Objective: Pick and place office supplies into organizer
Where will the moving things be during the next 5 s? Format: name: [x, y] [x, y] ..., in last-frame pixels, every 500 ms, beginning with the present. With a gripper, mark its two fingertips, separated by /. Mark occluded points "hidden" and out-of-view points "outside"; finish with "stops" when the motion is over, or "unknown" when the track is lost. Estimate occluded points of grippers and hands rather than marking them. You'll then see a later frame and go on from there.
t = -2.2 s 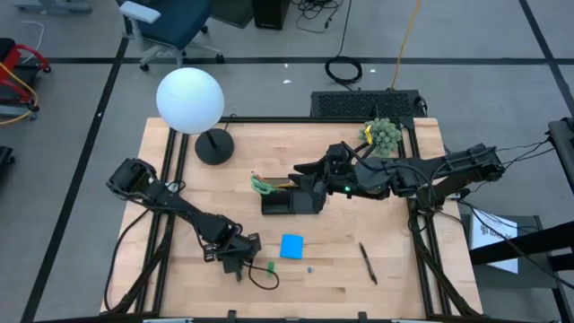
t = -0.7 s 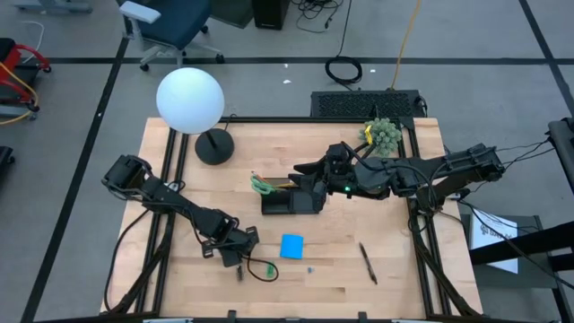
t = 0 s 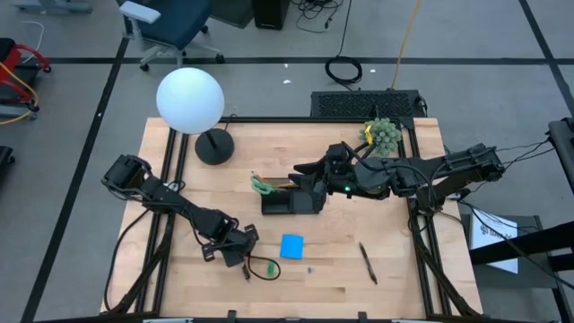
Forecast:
black and silver pen: [241, 261] [241, 258] [239, 252] [242, 249] [251, 246] [264, 234] [270, 211] [273, 186] [276, 165] [281, 157] [286, 153]
robot's left gripper: [235, 250]/[235, 250] [237, 248]/[237, 248] [233, 242]/[233, 242] [236, 238]/[236, 238] [242, 240]/[242, 240] [258, 230]/[258, 230] [262, 207]/[262, 207] [267, 181]/[267, 181] [267, 172]/[267, 172] [273, 161]/[273, 161] [282, 163]/[282, 163]
robot's right gripper: [289, 175]/[294, 168] [289, 175]/[294, 168] [289, 175]/[294, 168] [289, 175]/[294, 168] [289, 175]/[294, 168] [289, 175]/[294, 168] [289, 174]/[294, 168] [288, 170]/[292, 163] [307, 176]/[310, 167] [302, 202]/[305, 192] [300, 202]/[302, 191]

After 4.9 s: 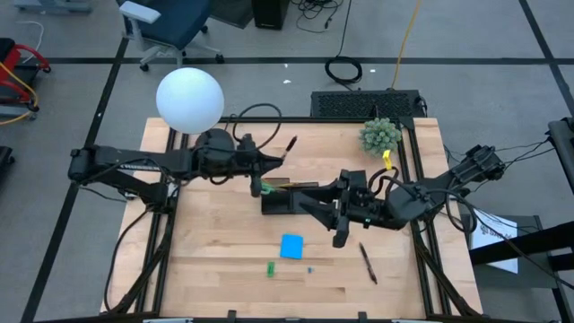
black and silver pen: [286, 152] [284, 156] [283, 161] [281, 165] [283, 172] [283, 174] [274, 172] [263, 170] stops
robot's left gripper: [282, 162]/[282, 162] [276, 170]/[276, 170] [272, 171]/[272, 171] [280, 176]/[280, 176] [282, 183]/[282, 183] [282, 184]/[282, 184] [282, 182]/[282, 184] [281, 179]/[282, 186] [281, 177]/[282, 184] [273, 171]/[275, 179] [253, 145]/[256, 155]
robot's right gripper: [300, 202]/[302, 192] [300, 201]/[302, 191] [299, 199]/[301, 189] [299, 197]/[301, 188] [298, 195]/[301, 186] [298, 195]/[301, 186] [298, 196]/[301, 187] [298, 196]/[301, 187] [298, 194]/[300, 185] [290, 181]/[293, 172] [283, 165]/[286, 158]

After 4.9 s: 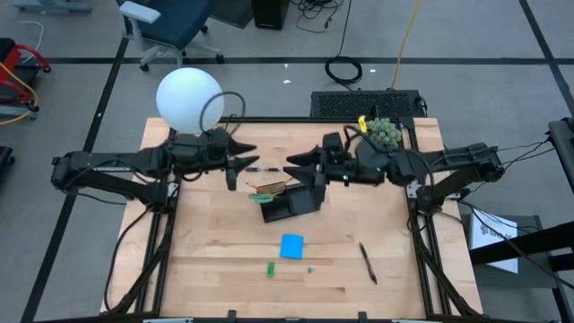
robot's left gripper: [257, 148]/[259, 157] [244, 141]/[246, 150] [238, 141]/[241, 151] [237, 140]/[240, 149] stops
robot's right gripper: [284, 168]/[286, 160] [279, 155]/[281, 147] [270, 156]/[273, 148] [275, 158]/[278, 149] [274, 159]/[277, 151] [266, 162]/[269, 154] [266, 162]/[267, 154] [269, 166]/[270, 157] [273, 173]/[274, 165] [274, 175]/[275, 167] [275, 173]/[275, 169]

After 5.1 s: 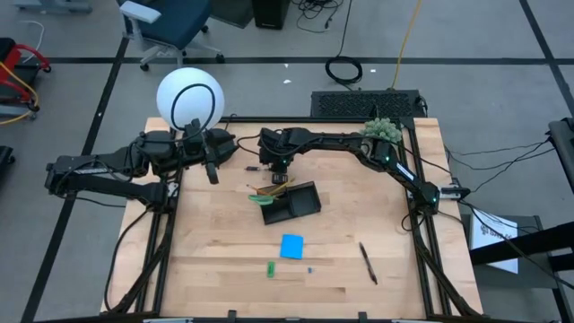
black and silver pen: [263, 169] [263, 168] [262, 166] [261, 165] [257, 161] [250, 153] [250, 159] [236, 160] [229, 165] [241, 158] [252, 157]
robot's left gripper: [235, 137]/[239, 146] [235, 137]/[239, 146] [235, 137]/[239, 146] [235, 136]/[239, 146] [235, 133]/[238, 143] [225, 129]/[228, 139] [206, 118]/[211, 128] [202, 116]/[207, 125] stops
robot's right gripper: [275, 172]/[275, 170] [274, 170]/[274, 169] [274, 169]/[274, 169] [272, 167]/[272, 166] [267, 164]/[267, 164] [261, 156]/[261, 156] [248, 158]/[248, 158] [237, 166]/[237, 165] [232, 167]/[232, 166] [240, 171]/[240, 171] [273, 165]/[273, 165]

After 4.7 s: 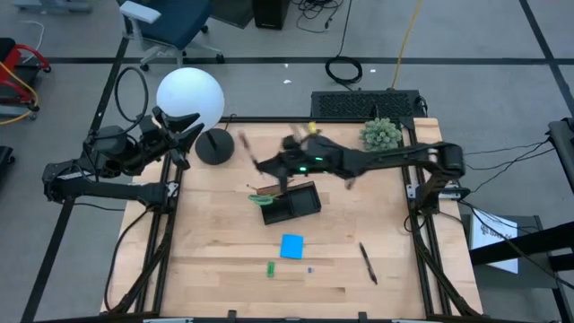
black and silver pen: [249, 151] [254, 161] [259, 172] [261, 177] [262, 178] [262, 178] [262, 179] [263, 172] [267, 169] stops
robot's left gripper: [202, 116]/[206, 125] [202, 116]/[206, 125] [202, 115]/[206, 123] [203, 117]/[207, 125] [204, 119]/[208, 126] [205, 120]/[209, 127] [232, 144]/[234, 152] [242, 157]/[242, 166] [264, 160]/[264, 169] [262, 152]/[264, 160] [272, 156]/[273, 164]
robot's right gripper: [257, 165]/[257, 165] [271, 174]/[271, 173] [267, 186]/[267, 186] [270, 190]/[270, 190] [271, 186]/[271, 185] [272, 186]/[272, 186] [269, 190]/[269, 189] [268, 184]/[268, 184] stops

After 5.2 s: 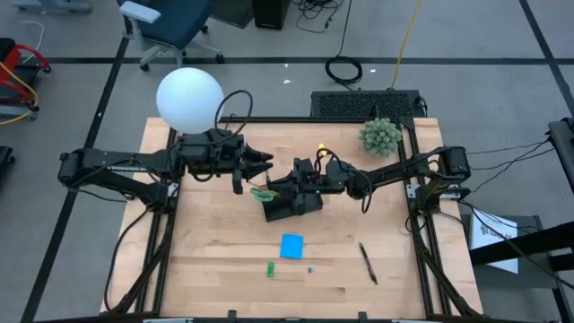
black and silver pen: [267, 169] [267, 169] [266, 169] [266, 170] [263, 167] [264, 167] [268, 172] [272, 179] [276, 185] [279, 190] [279, 192]
robot's left gripper: [273, 158]/[273, 165] [273, 162]/[273, 164] [273, 162]/[273, 164] [273, 163]/[273, 165] [269, 160]/[269, 162] [268, 160]/[268, 162] [273, 165]/[273, 167] [285, 174]/[286, 176] [289, 181]/[289, 183] [291, 182]/[291, 187] [289, 174]/[290, 183]
robot's right gripper: [268, 185]/[268, 185] [268, 184]/[268, 184] [268, 184]/[268, 179] [272, 184]/[271, 179] [293, 156]/[291, 152] [313, 150]/[310, 146] [312, 152]/[310, 148] stops

